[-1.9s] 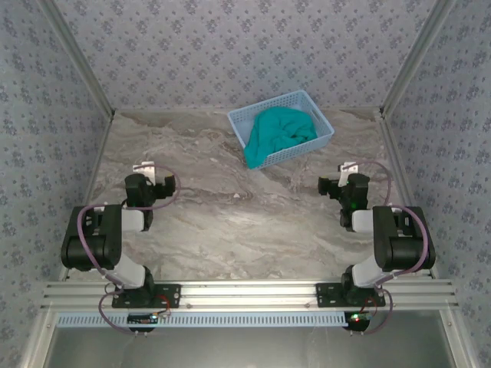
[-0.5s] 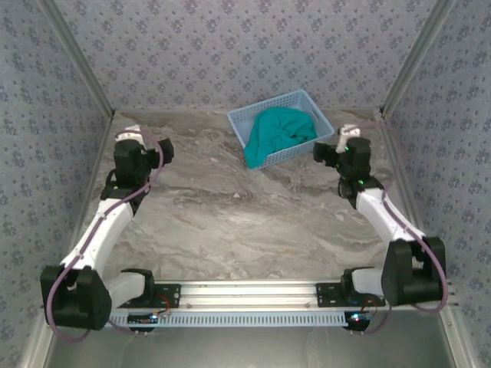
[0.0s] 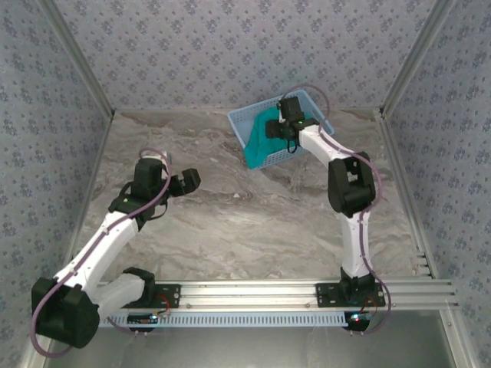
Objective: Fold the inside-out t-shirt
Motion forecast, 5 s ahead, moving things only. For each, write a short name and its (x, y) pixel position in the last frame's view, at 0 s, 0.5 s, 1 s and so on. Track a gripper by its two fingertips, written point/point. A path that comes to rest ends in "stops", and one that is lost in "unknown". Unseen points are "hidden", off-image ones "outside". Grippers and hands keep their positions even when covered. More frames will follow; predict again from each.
teal t-shirt: (278, 134) (278, 134) (253, 182) (241, 233) (234, 260) (234, 260) (227, 249) (220, 230) (229, 221) (236, 214) (236, 214)
light blue plastic basket: (281, 129) (281, 129) (281, 129) (281, 129) (281, 129) (281, 129) (281, 129) (281, 129) (281, 129) (288, 132) (322, 146)
robot's left gripper: (171, 182)/(195, 175) (171, 187)/(195, 180) (167, 178)/(191, 170) (175, 195)/(197, 185) (175, 198)/(197, 188) (172, 190)/(194, 180) (169, 196)/(191, 186) (168, 194)/(191, 184) (177, 200)/(198, 190) (195, 210)/(217, 202) (191, 205)/(214, 198)
robot's right gripper: (271, 129)/(289, 129) (278, 118)/(279, 118) (234, 129)/(245, 118) (247, 211)/(263, 203) (244, 226)/(244, 226) (226, 182)/(238, 171) (245, 243)/(248, 241) (221, 192)/(222, 191) (265, 225)/(282, 217) (247, 165)/(263, 160) (256, 158)/(259, 157)

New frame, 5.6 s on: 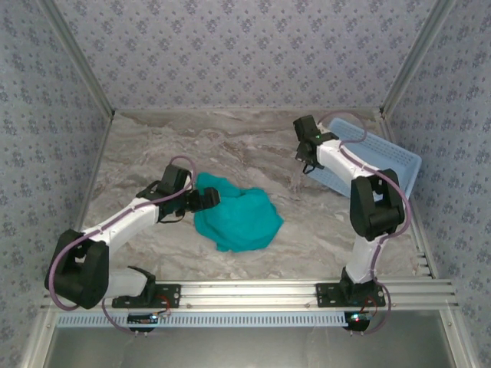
teal t-shirt: (236, 214) (236, 214) (236, 214) (236, 212) (239, 203) (236, 188) (234, 182) (234, 182) (223, 156) (232, 185) (232, 191)
light blue plastic basket: (364, 163) (374, 162) (381, 162) stops
robot's left gripper: (194, 206)/(216, 199) (195, 206)/(217, 199) (185, 209)/(208, 202) (200, 215)/(212, 210) (209, 173)/(209, 173) (184, 197)/(198, 194) (167, 205)/(190, 194) (170, 205)/(173, 203) (150, 138)/(150, 138) (148, 214)/(169, 199) (160, 204)/(180, 191)
robot's right gripper: (311, 157)/(313, 158) (329, 130)/(330, 132) (316, 104)/(328, 116) (269, 202)/(286, 205) (260, 171)/(260, 171) (281, 190)/(289, 188) (266, 169)/(282, 167) (255, 165)/(255, 165) (277, 124)/(278, 124) (288, 201)/(303, 200) (253, 172)/(267, 169)

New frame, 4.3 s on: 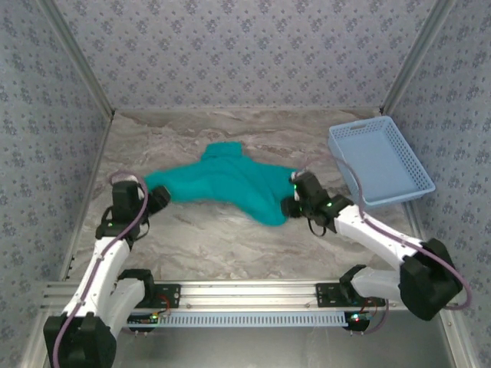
teal t-shirt: (232, 181) (232, 191) stops
robot's left gripper: (148, 201)/(163, 191) (153, 199)/(173, 184) (172, 195)/(192, 185) (192, 173)/(212, 167) (209, 188)/(227, 184) (224, 189)/(243, 187) (237, 190)/(237, 190) (220, 168)/(221, 168) (201, 174)/(201, 174) (157, 163)/(159, 162) (186, 205)/(206, 198)
robot's right gripper: (284, 203)/(296, 201) (266, 159)/(282, 157) (252, 183)/(252, 183) (246, 194)/(246, 194) (248, 207)/(256, 203) (281, 200)/(294, 199) (286, 201)/(298, 200) (293, 203)/(309, 204) (288, 208)/(289, 208) (265, 204)/(273, 204) (294, 196)/(308, 203)

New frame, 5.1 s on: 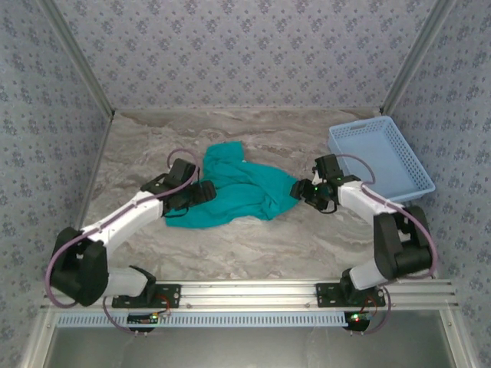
teal t-shirt: (232, 190) (232, 190) (248, 188) (249, 182) (252, 132) (252, 163) (258, 146) (247, 84) (236, 160) (239, 161) (248, 164)
robot's left gripper: (189, 200)/(210, 192) (199, 189)/(199, 189) (214, 195)/(228, 190) (216, 183)/(217, 183) (167, 82)/(168, 82) (161, 140)/(161, 140) (167, 92)/(167, 92) (158, 83)/(158, 83) (168, 211)/(182, 203) (165, 200)/(181, 192) (182, 209)/(183, 209)
robot's right gripper: (293, 195)/(306, 202) (303, 184)/(304, 184) (327, 164)/(327, 164) (331, 169)/(332, 170) (346, 96)/(346, 96) (356, 121)/(356, 121) (337, 70)/(337, 71) (342, 64)/(342, 64) (312, 190)/(325, 195) (302, 197)/(315, 201) (316, 183)/(317, 183)

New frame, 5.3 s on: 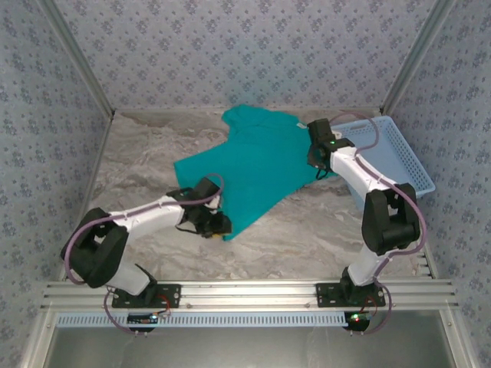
teal t-shirt: (254, 165) (254, 165) (245, 167) (232, 175) (228, 177) (231, 179) (236, 185) stops
robot's left gripper: (222, 234)/(229, 232) (197, 182)/(212, 174) (187, 192)/(201, 186) (199, 241)/(216, 238) (182, 180)/(200, 176) (181, 207)/(197, 202) (219, 236)/(235, 232) (213, 210)/(231, 211) (227, 215)/(235, 234) (238, 233)/(237, 254) (239, 234)/(238, 254)
robot's right gripper: (317, 160)/(328, 163) (279, 161)/(291, 163) (251, 154)/(262, 155) (222, 158)/(232, 156) (266, 168)/(278, 169) (270, 152)/(280, 155) (255, 133)/(264, 136) (272, 147)/(283, 149) (279, 225)/(282, 208) (288, 251)/(283, 235) (288, 236)/(288, 236)

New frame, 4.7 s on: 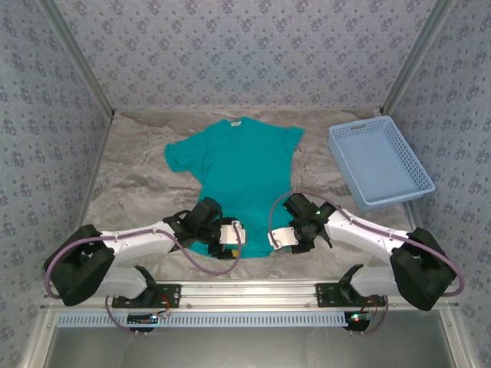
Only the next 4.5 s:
teal t-shirt: (239, 186) (239, 185) (239, 185) (239, 185) (239, 185) (240, 185) (241, 186) (242, 188) (241, 189) (253, 199)
robot's left gripper: (240, 231)/(239, 252) (243, 233)/(241, 252) (249, 231)/(249, 244) (247, 208)/(247, 209) (247, 195)/(247, 195) (244, 185)/(245, 185) (246, 182)/(246, 182) (231, 165)/(231, 165) (187, 172)/(187, 172) (202, 185)/(209, 184)
robot's right gripper: (292, 248)/(289, 239) (289, 236)/(289, 236) (287, 228)/(287, 228) (287, 224)/(288, 217) (250, 250)/(248, 232) (230, 228)/(240, 214) (242, 213)/(256, 204) (247, 212)/(248, 212) (275, 177)/(275, 177) (281, 206)/(284, 200)

